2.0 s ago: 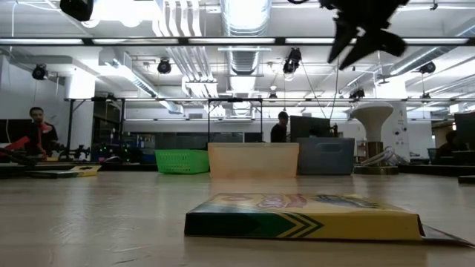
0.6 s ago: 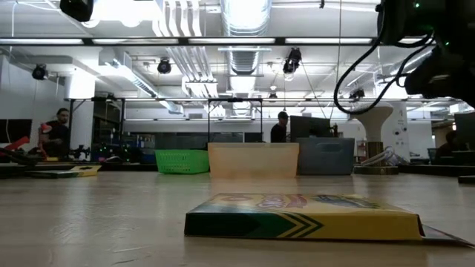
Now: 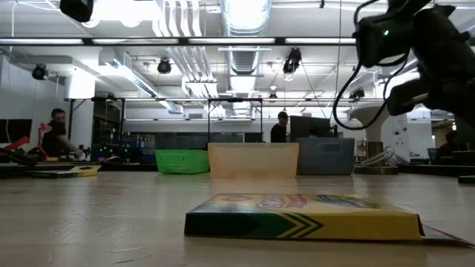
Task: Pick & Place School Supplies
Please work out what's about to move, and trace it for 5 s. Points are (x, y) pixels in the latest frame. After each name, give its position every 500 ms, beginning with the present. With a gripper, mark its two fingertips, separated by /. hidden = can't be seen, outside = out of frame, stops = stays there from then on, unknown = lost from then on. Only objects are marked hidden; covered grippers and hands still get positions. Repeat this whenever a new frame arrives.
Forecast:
yellow and green crayon box: (471, 179) (471, 179) (471, 179) (467, 179) (450, 179) (432, 179) stops
robot's right gripper: outside outside outside outside (416, 169)/(422, 167) (366, 159)/(371, 158) (376, 117)/(382, 118) (394, 113)/(401, 115) (431, 81)/(439, 82) outside outside

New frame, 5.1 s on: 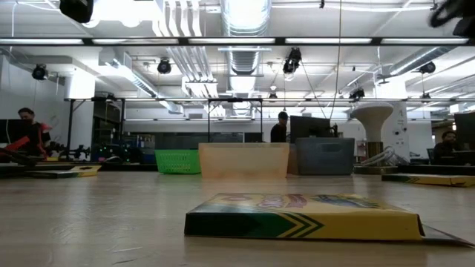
robot's right gripper: outside outside outside outside/(472, 150) outside outside outside outside outside outside (468, 172)/(468, 172)

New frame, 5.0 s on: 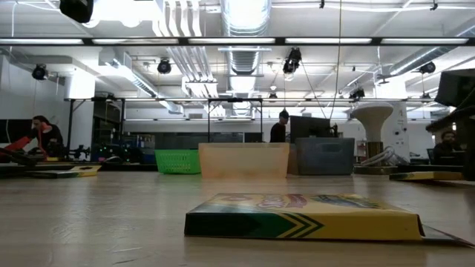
yellow and green crayon box: (436, 177) (436, 165) (439, 150) (412, 131) (382, 105) (350, 96) (322, 104) (309, 120) hidden hidden hidden
robot's right gripper: (468, 172)/(468, 172) (451, 148)/(451, 148) (439, 110)/(439, 110) (409, 88)/(409, 88) (381, 70)/(381, 70) (346, 63)/(346, 63) (318, 73)/(318, 73) (305, 108)/(305, 108) (295, 116)/(295, 116) (294, 73)/(294, 73) (286, 28)/(286, 28)

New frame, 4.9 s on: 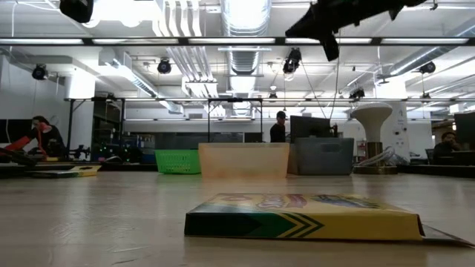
robot's right gripper: (286, 34)/(286, 34) (289, 0)/(289, 0) outside (281, 24)/(282, 35) (332, 29)/(319, 71) (367, 54)/(334, 106) (420, 137)/(352, 174) (377, 132)/(333, 162) (372, 144)/(323, 153) (355, 203)/(310, 190) (350, 213)/(306, 195)

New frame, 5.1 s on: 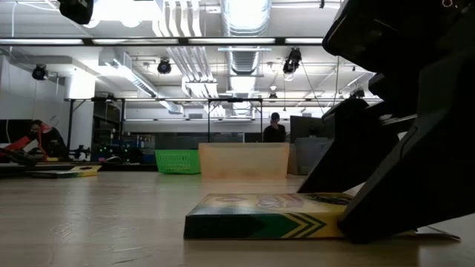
yellow and green crayon box: (305, 215) (305, 208) (310, 142) (324, 27) (337, 25) (321, 73) (314, 126) hidden hidden hidden hidden
robot's right gripper: (350, 213)/(306, 196) (348, 214)/(309, 198) (335, 127)/(306, 132) outside/(327, 27) (341, 13)/(352, 34) (311, 68)/(334, 76) (300, 128)/(323, 133) (299, 154)/(322, 157) (293, 156)/(316, 160) (290, 153)/(315, 158) (280, 103)/(300, 110)

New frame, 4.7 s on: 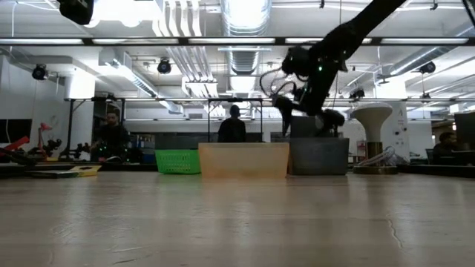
robot's left gripper: outside outside outside outside outside outside outside (119, 20)/(123, 14) (110, 61)/(124, 53) (112, 91)/(127, 87) (100, 96)/(117, 98)
robot's right gripper: (284, 135)/(308, 141) (272, 66)/(289, 76) (247, 15)/(258, 33) outside/(258, 5) outside/(284, 3) outside/(283, 9) stops

